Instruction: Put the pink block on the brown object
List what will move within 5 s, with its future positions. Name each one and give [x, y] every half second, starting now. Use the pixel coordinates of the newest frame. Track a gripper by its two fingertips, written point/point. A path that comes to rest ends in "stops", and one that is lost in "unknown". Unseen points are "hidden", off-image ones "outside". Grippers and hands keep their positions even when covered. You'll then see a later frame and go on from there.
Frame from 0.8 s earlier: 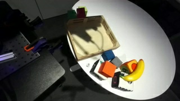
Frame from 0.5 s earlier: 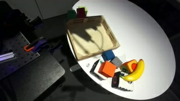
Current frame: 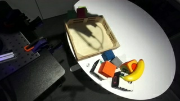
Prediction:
black robot gripper: outside outside outside outside outside outside [76, 1]/[89, 5] [75, 2]/[89, 7] [75, 4]/[89, 8] [75, 6]/[88, 10] [75, 8]/[87, 12]

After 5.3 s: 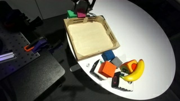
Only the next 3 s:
pink block: [81, 13] [82, 14] [85, 10] [83, 15] [85, 27] [86, 29] [88, 31]
black robot gripper: [75, 10]/[87, 13] [77, 11]/[86, 13] [80, 7]/[89, 10] [77, 10]/[87, 13] [71, 12]/[87, 17] outside outside

